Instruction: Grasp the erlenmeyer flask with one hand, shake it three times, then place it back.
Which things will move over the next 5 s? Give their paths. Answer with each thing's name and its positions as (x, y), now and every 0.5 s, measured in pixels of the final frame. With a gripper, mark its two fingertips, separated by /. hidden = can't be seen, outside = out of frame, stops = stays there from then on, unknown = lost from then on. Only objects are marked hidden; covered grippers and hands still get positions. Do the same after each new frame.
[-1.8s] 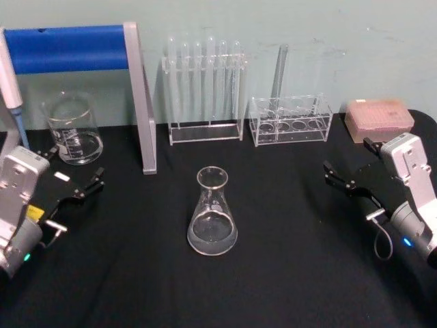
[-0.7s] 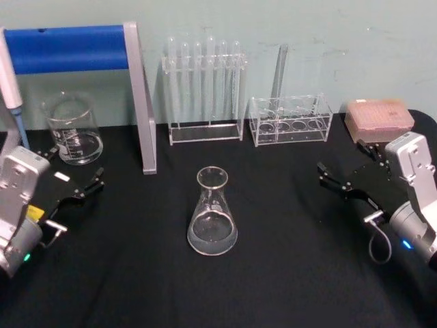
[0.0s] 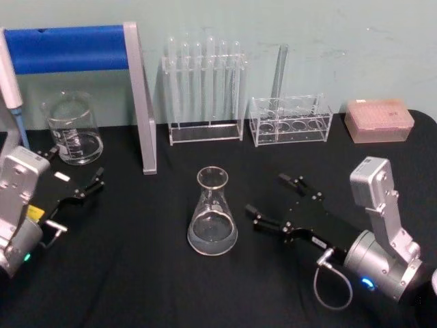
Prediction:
glass erlenmeyer flask: (212, 215) (212, 215) (212, 215) (212, 215) (212, 215) (212, 215) (213, 215) (214, 207) (215, 193) (216, 180) (216, 174)
robot's right gripper: (252, 205)/(284, 176) (228, 219)/(258, 187) (205, 218)/(235, 185) (192, 204)/(222, 172) (187, 197)/(217, 166) (188, 195)/(218, 165) (192, 189)/(212, 169) (196, 186)/(209, 172) (198, 165)/(212, 151) (198, 145)/(214, 131) (200, 143)/(215, 129)

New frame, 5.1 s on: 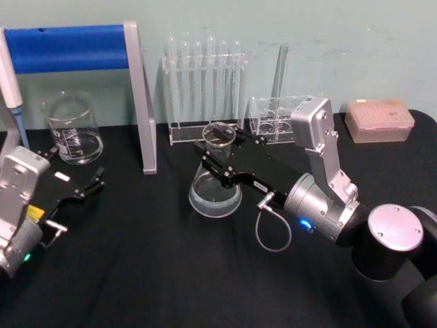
glass erlenmeyer flask: (216, 174) (186, 200) (150, 241) (158, 229) (194, 195) (249, 148) (251, 146) (197, 180) (165, 219) (169, 215) (217, 172)
robot's right gripper: (200, 143)/(215, 129) (169, 168)/(183, 152) (128, 208)/(142, 188) (119, 221)/(133, 199) (175, 157)/(190, 142) (235, 115)/(253, 105) (241, 112)/(258, 103) (185, 144)/(201, 131) (140, 190)/(155, 173) (141, 190)/(156, 173) (202, 137)/(218, 125)

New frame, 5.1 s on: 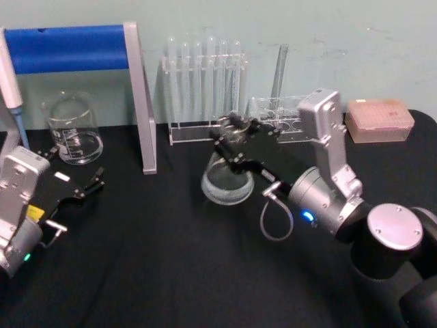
glass erlenmeyer flask: (229, 163) (261, 144) (268, 143) (234, 163) (193, 195) (168, 221) (184, 204) (225, 169) (258, 149) (256, 150) (234, 164)
robot's right gripper: (215, 129)/(232, 117) (253, 110)/(270, 101) (263, 106)/(281, 98) (222, 128)/(239, 117) (175, 162)/(191, 147) (146, 190)/(161, 172) (158, 177)/(174, 161) (213, 133)/(230, 121) (251, 114)/(268, 104) (247, 115)/(265, 106) (219, 132)/(236, 121)

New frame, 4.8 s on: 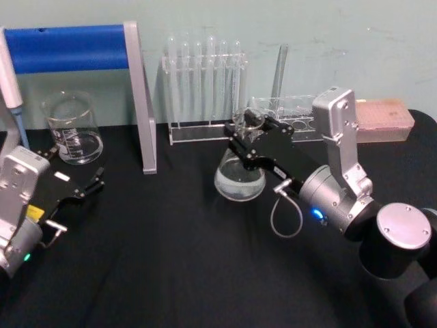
glass erlenmeyer flask: (242, 159) (222, 172) (215, 183) (209, 194) (207, 203) (205, 213) (204, 220) stops
robot's right gripper: (230, 125)/(247, 115) (208, 140)/(224, 127) (201, 148)/(216, 135) (191, 166)/(206, 152) (188, 180)/(202, 166) (186, 188)/(200, 174) (186, 192)/(201, 178) (187, 193)/(201, 179) (183, 197)/(205, 175) (179, 202)/(210, 171) (190, 212)/(220, 180)

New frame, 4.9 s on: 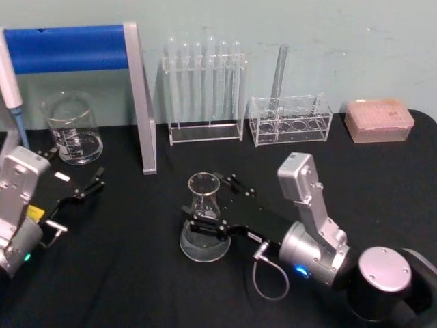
robot's right gripper: (185, 208)/(215, 176) (223, 228)/(250, 193) (271, 177)/(305, 152) (296, 138)/(336, 121) (290, 154)/(327, 133) stops

